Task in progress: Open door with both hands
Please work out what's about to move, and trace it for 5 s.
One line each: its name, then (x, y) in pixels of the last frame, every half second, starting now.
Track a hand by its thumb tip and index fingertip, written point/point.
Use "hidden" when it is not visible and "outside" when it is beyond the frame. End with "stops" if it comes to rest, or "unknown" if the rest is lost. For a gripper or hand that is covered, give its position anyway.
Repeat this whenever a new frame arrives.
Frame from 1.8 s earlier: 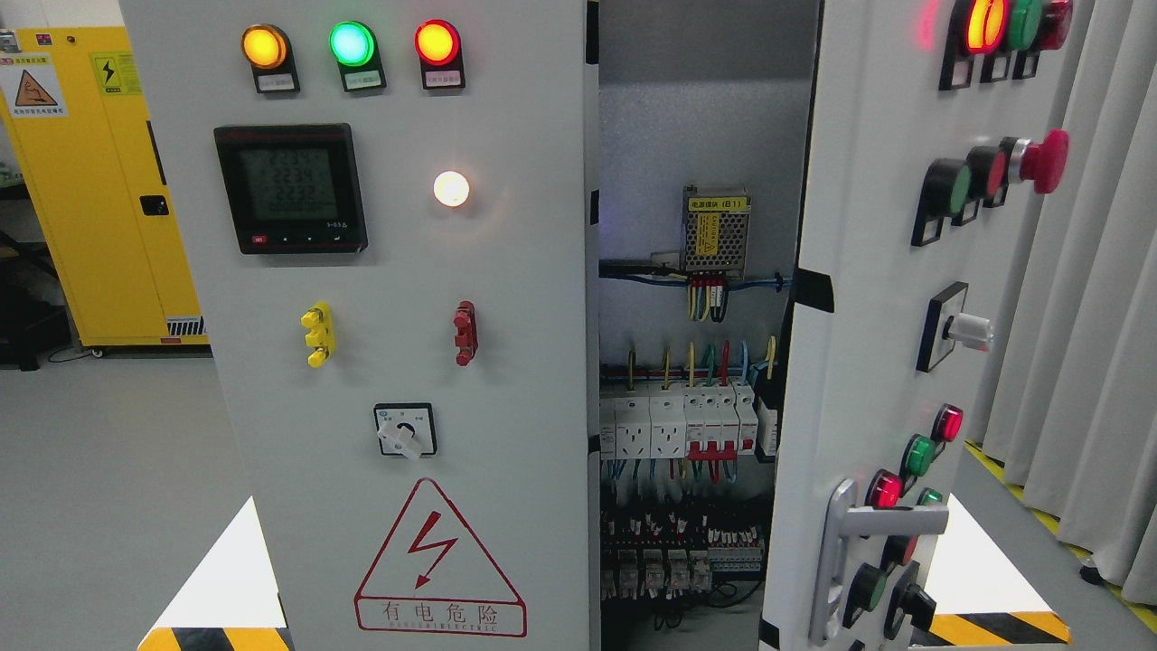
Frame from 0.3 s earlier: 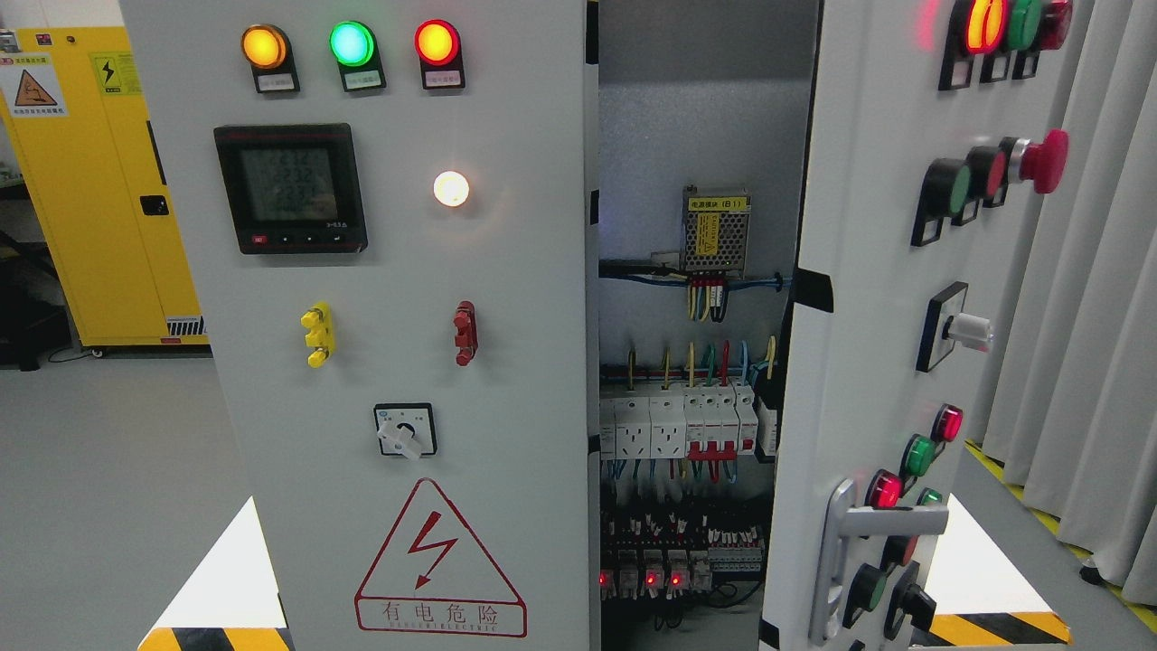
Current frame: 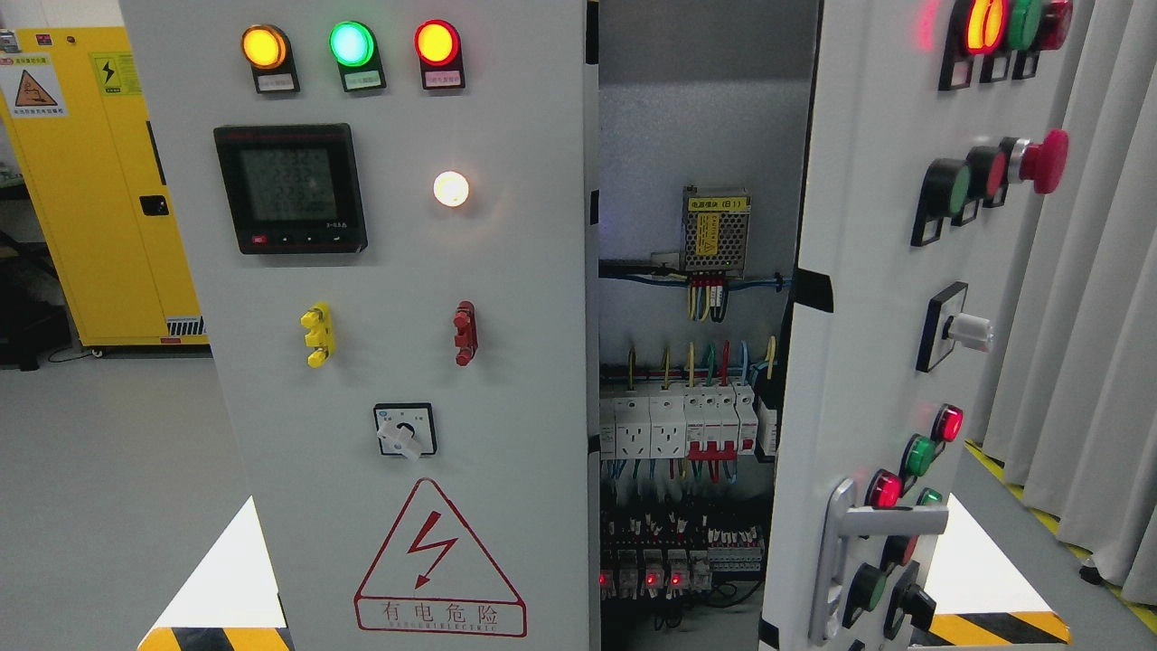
grey cabinet door with push buttons and handle: (897, 322) (897, 322) (897, 322) (897, 322) (897, 322) (897, 322) (897, 322) (899, 322) (901, 323) (903, 324) (942, 333)
left robot hand: outside outside outside outside (425, 535)/(588, 550) (478, 410)/(633, 432) (559, 293)/(698, 336) (615, 247)/(745, 304) (663, 217)/(787, 287) (711, 187)/(828, 270) (769, 179)/(910, 264)

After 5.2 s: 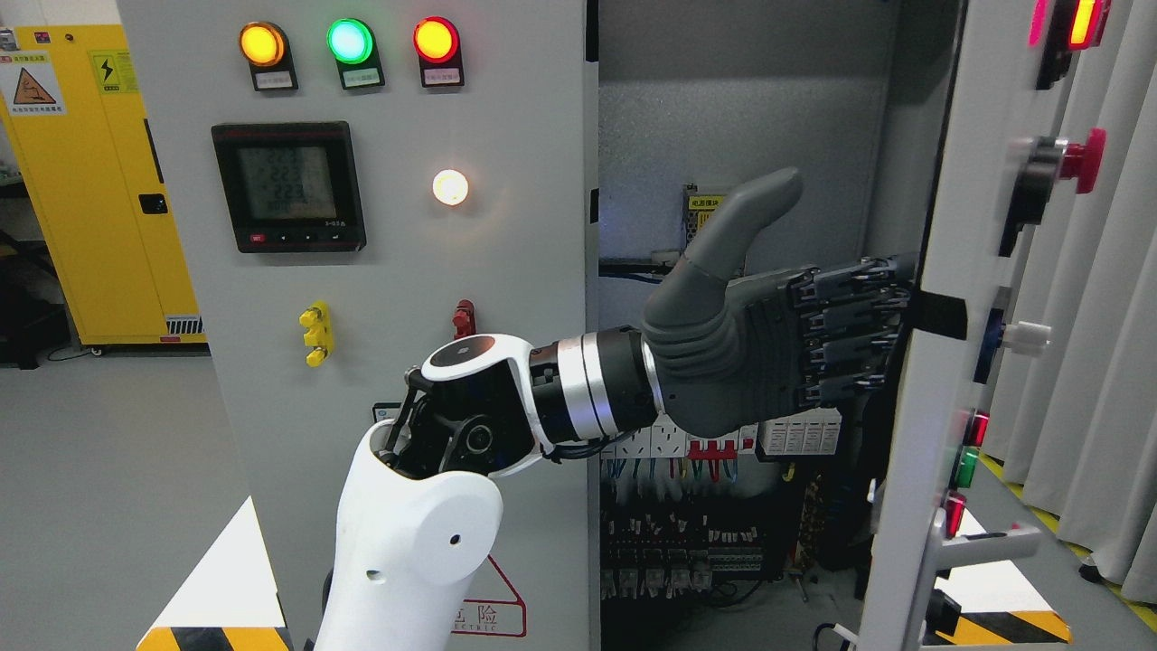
grey cabinet door with push buttons and handle: (962, 336) (1018, 344) (1076, 345) (1106, 345) (1132, 344) (1148, 342) stops
left robot hand: (797, 177)/(953, 262) (864, 166)/(1052, 264) (983, 193)/(1155, 284) (1064, 193)/(1155, 282) (1155, 240)/(1155, 343) (1155, 267)/(1155, 383) (1155, 273)/(1155, 391) (1103, 302)/(1130, 397) (840, 424)/(970, 463) (685, 588)/(774, 597) outside

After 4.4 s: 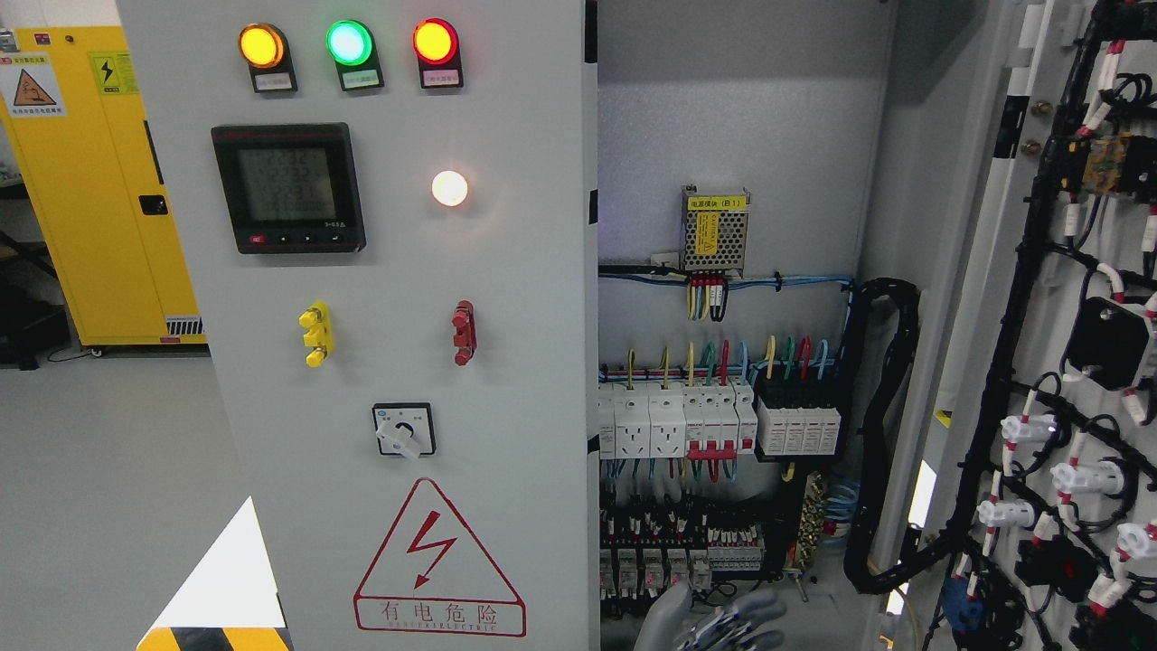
right robot hand: outside outside outside outside outside outside outside outside (750, 611)/(698, 530) (722, 525)/(675, 458) (690, 421)/(651, 374)

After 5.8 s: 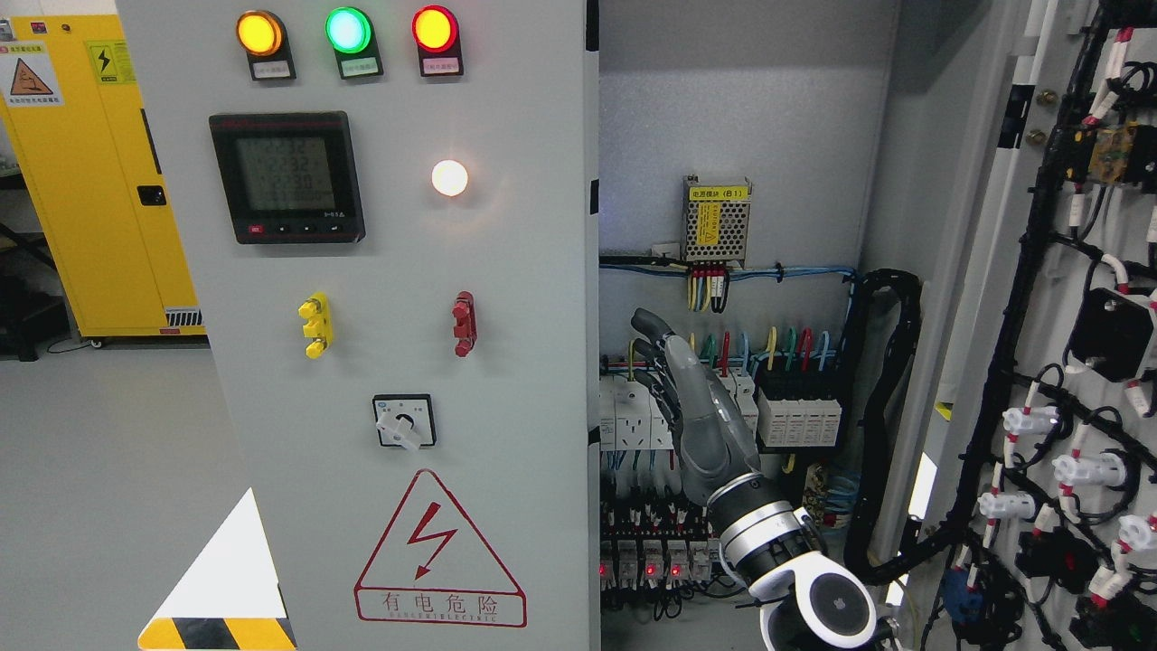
grey cabinet door with meter and warning sign: (389, 313) (389, 313) (389, 313) (389, 313) (389, 313) (389, 313) (389, 313) (385, 317) (380, 324) (297, 344) (188, 353)
right robot hand: (673, 340)/(636, 315) (677, 327)/(634, 309) (681, 315)/(631, 304) (679, 304)/(622, 297) (667, 295)/(606, 289) (657, 291)/(592, 293) (647, 288)/(579, 297) (643, 290)/(569, 299) (635, 295)/(557, 304) (652, 322)/(554, 320) (649, 351)/(540, 344)

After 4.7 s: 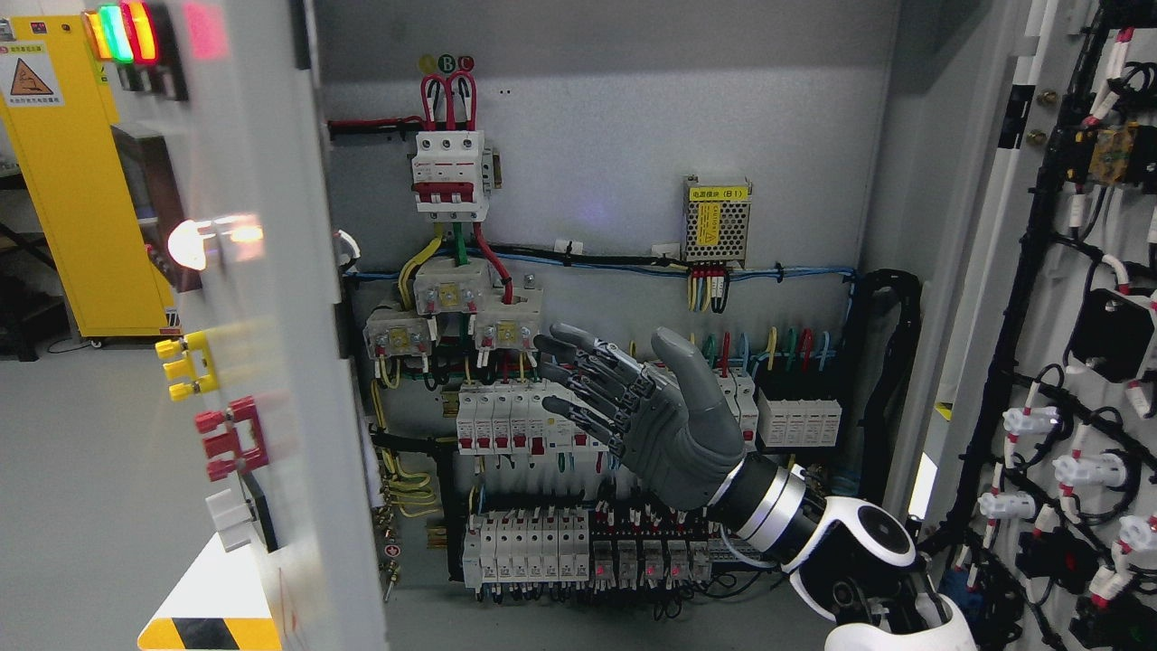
grey cabinet door with meter and warning sign: (262, 353) (136, 354) (84, 354) (83, 354) (83, 354) (83, 354) (76, 355) (55, 357) (39, 358) stops
right robot hand: (660, 333)/(553, 327) (642, 364)/(530, 356) (595, 414)/(477, 409) (515, 495)/(388, 498) (326, 593)/(240, 615) outside outside outside outside outside (419, 644)/(347, 627)

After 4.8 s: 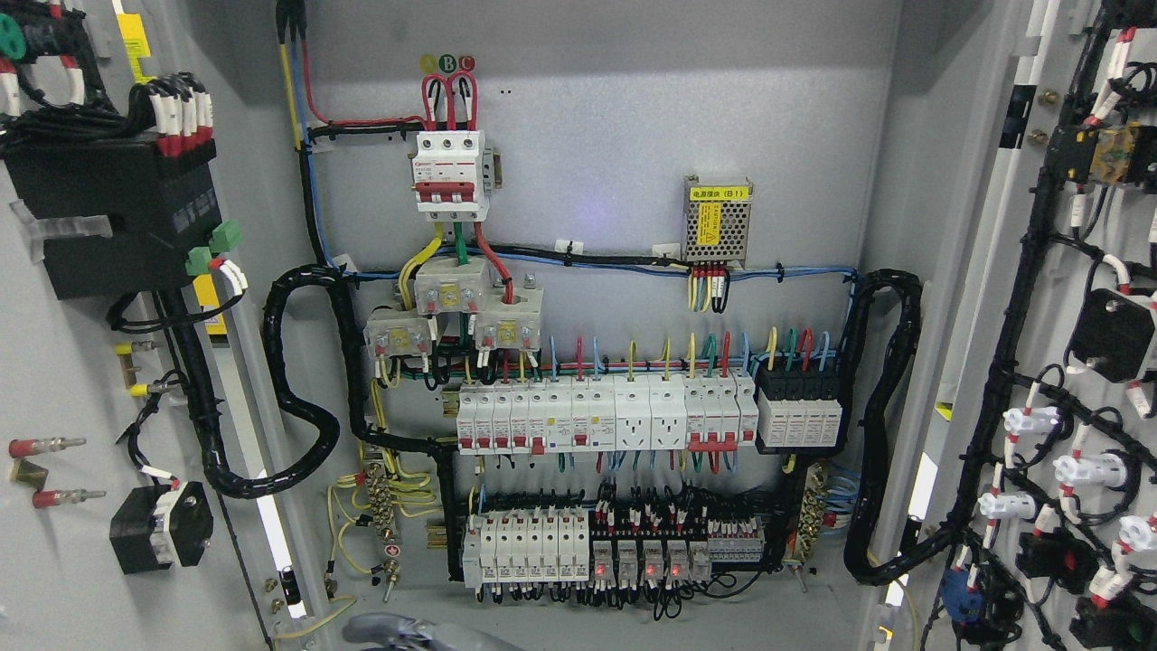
grey cabinet door with meter and warning sign: (36, 358) (37, 362) (38, 366) (38, 367) (38, 367) (34, 367) (24, 366) (14, 364) (4, 361) (0, 355) (0, 349)
right robot hand: (419, 644)/(347, 627) outside outside outside outside (992, 649)/(929, 609) (1033, 649)/(971, 600) (1080, 649)/(1017, 597) (1134, 649)/(1065, 606) (1155, 649)/(1095, 625) outside

